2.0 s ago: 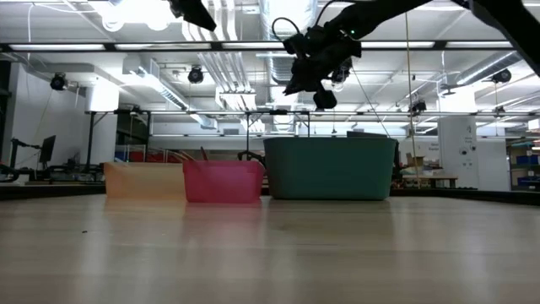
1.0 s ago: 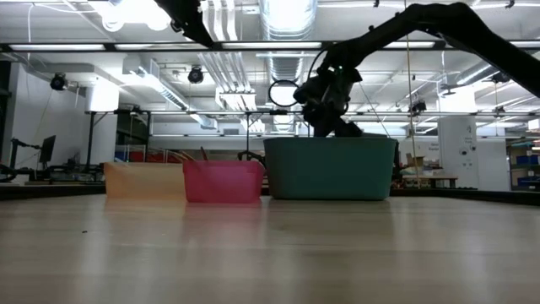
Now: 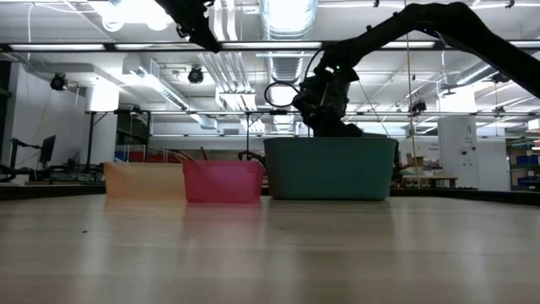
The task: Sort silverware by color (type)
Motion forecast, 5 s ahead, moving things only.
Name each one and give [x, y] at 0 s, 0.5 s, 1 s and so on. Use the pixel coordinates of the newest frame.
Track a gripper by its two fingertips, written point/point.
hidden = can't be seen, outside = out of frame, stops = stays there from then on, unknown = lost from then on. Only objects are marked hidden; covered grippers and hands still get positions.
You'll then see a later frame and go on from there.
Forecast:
robot's left gripper: [217, 51]/[219, 50] [223, 34]/[222, 28] [212, 7]/outside [190, 25]/[189, 23] [170, 70]/[170, 70] [149, 146]/[149, 146] [152, 147]/[152, 147] [164, 127]/[164, 127] [183, 99]/[183, 99] [223, 42]/[223, 41] outside
robot's right gripper: [318, 146]/[322, 149] [330, 136]/[334, 138] [290, 92]/[291, 95] [305, 102]/[306, 104] [330, 130]/[330, 130] [332, 135]/[332, 135] [349, 88]/[349, 88] [388, 90]/[388, 90] [413, 95]/[413, 95] [412, 98]/[412, 99] [412, 101]/[412, 101]

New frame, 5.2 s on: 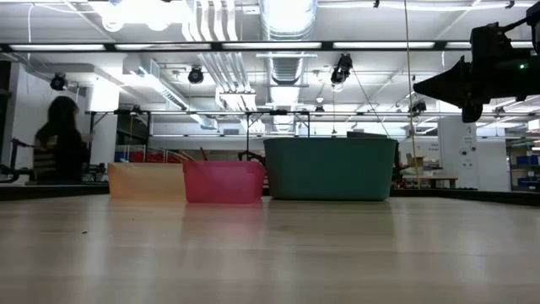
robot's left gripper: outside outside [129, 60]/[129, 60] [139, 93]/[139, 93] stops

